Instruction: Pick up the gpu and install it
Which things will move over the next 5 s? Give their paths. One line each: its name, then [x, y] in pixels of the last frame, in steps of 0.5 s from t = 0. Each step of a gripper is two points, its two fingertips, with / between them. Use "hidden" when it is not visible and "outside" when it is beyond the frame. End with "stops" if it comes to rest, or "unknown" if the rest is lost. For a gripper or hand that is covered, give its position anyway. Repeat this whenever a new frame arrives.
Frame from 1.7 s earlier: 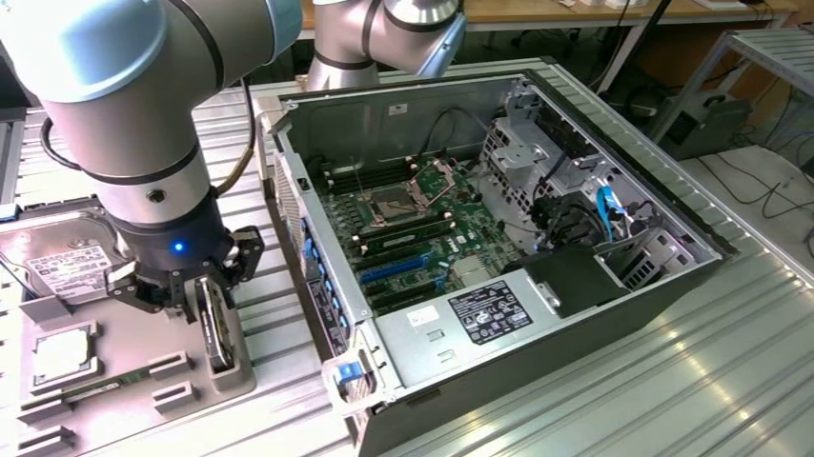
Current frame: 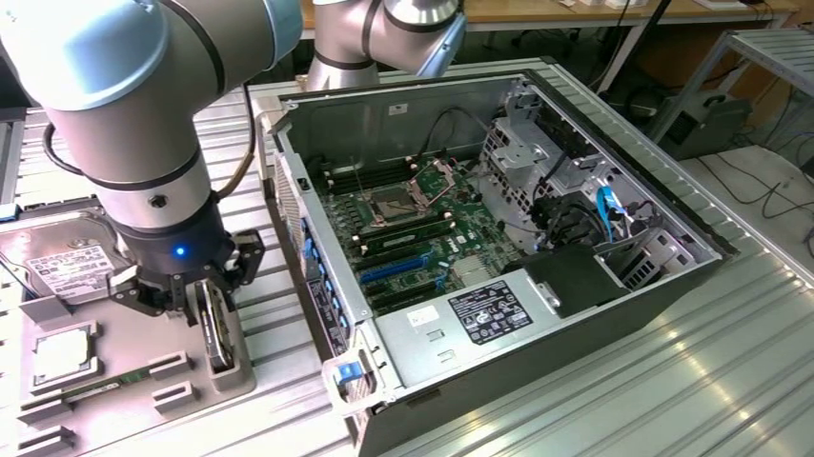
gripper: [230, 306]/[197, 319] [231, 307]/[197, 320] [229, 308]/[200, 319] [223, 311]/[206, 317] [223, 311]/[206, 317] [223, 310]/[205, 317] [223, 309]/[205, 316] [221, 305]/[203, 312] [219, 300]/[201, 307] stops

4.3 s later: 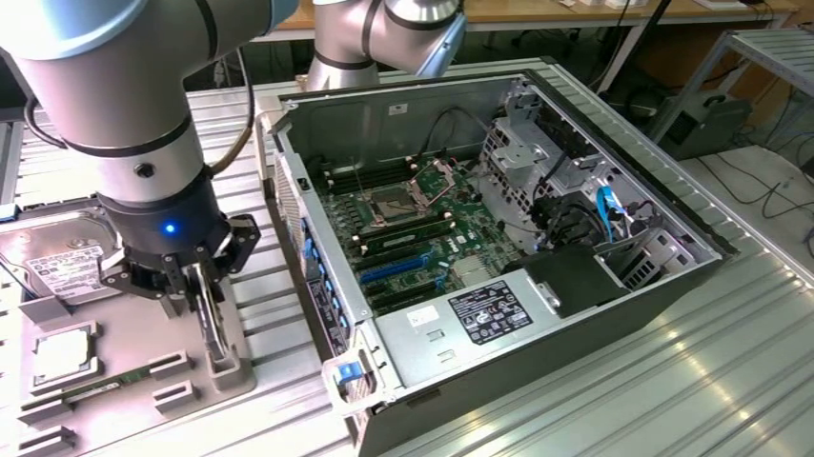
graphics card with black fan: [209, 307] [207, 305] [207, 305] [207, 303] [206, 301] [204, 298] [203, 295] [201, 292] [200, 288] [196, 280] [186, 255]
gripper: [218, 297]/[199, 303] [217, 295]/[198, 301] [217, 294]/[198, 301] [216, 293]/[197, 300] [215, 291]/[196, 297] [214, 288]/[195, 295] [213, 285]/[193, 292] [212, 282]/[192, 289] [211, 279]/[191, 286] [208, 271]/[187, 278] [201, 255]/[179, 262]

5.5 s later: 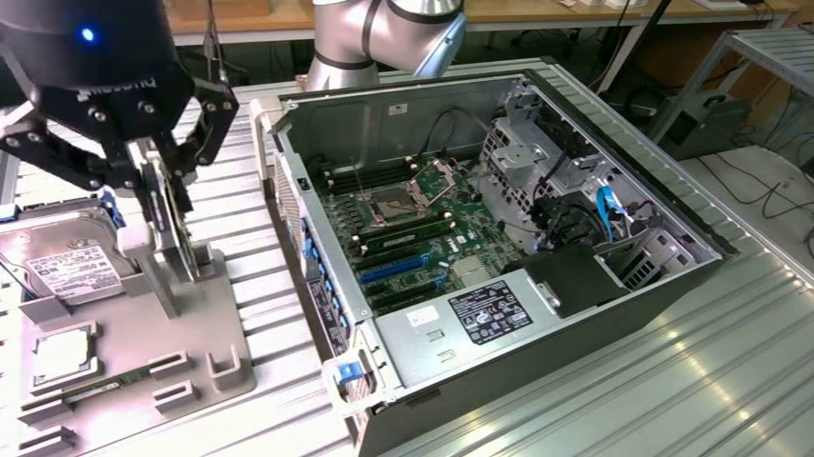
graphics card with black fan: [167, 209] [150, 171] [140, 148] [141, 146] [146, 144] [163, 142] [184, 139] [210, 136] [235, 133] [261, 130] [284, 127]
gripper: [183, 207]/[157, 214] [166, 162]/[137, 168] [160, 145]/[129, 151] [160, 145]/[129, 151] [167, 144]/[136, 150] [174, 143]/[144, 150] [204, 139]/[175, 145] [230, 136]/[203, 141] [257, 132]/[231, 138] [272, 130]/[247, 135] [286, 128]/[261, 134]

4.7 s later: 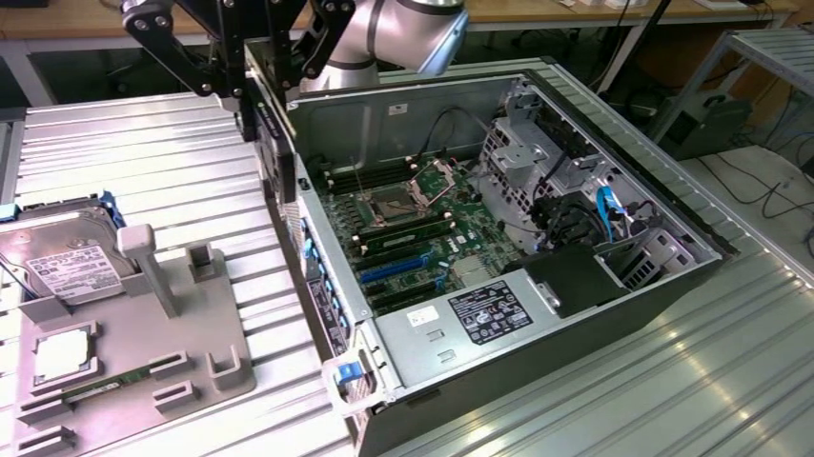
graphics card with black fan: [271, 128] [293, 126] [316, 124] [341, 122] [357, 120] [372, 118] [387, 117] [402, 115] [417, 113] [437, 109] [446, 107]
gripper: [277, 129]/[252, 135] [296, 127]/[272, 132] [321, 124]/[298, 129] [340, 121]/[318, 126] [357, 119]/[336, 123] [372, 117]/[351, 121] [384, 115]/[364, 120] [397, 114]/[377, 118] [413, 109]/[394, 113] [432, 103]/[414, 107] [442, 101]/[425, 105]

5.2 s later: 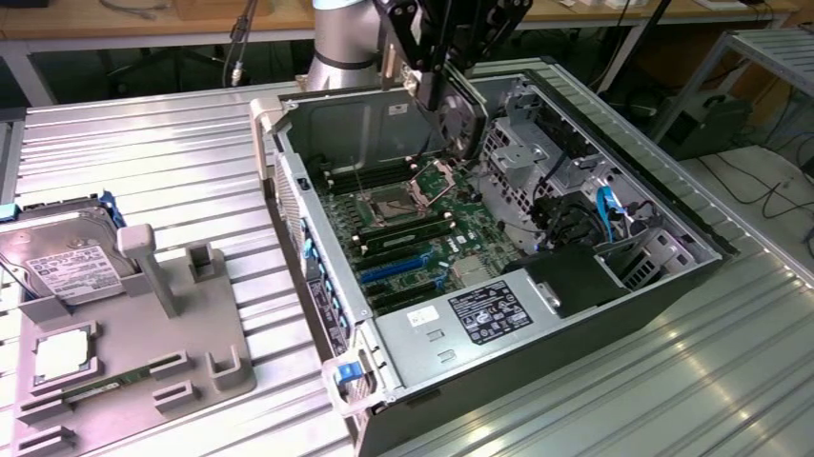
graphics card with black fan: [449, 107] [460, 104] [476, 100] [483, 98] stops
gripper: [446, 100]/[428, 104] [458, 99]/[441, 102] [476, 95]/[459, 98] [484, 94]/[468, 96] stops

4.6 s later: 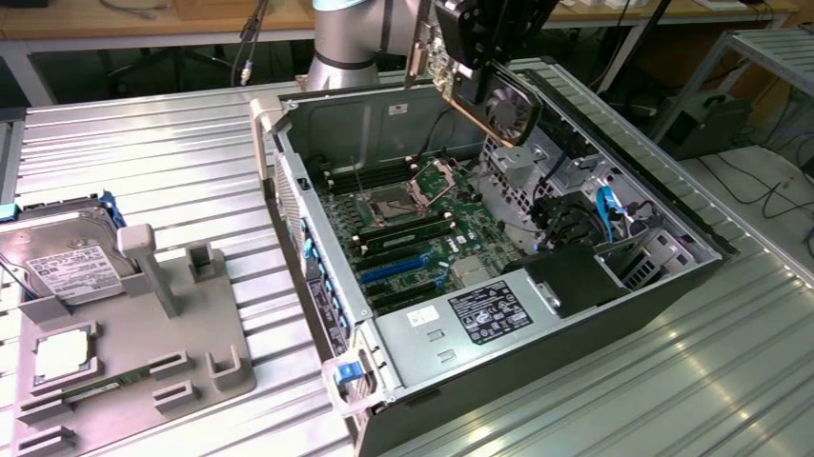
graphics card with black fan: [483, 94] [482, 92] [480, 89] [478, 88] [476, 86] [474, 84] stops

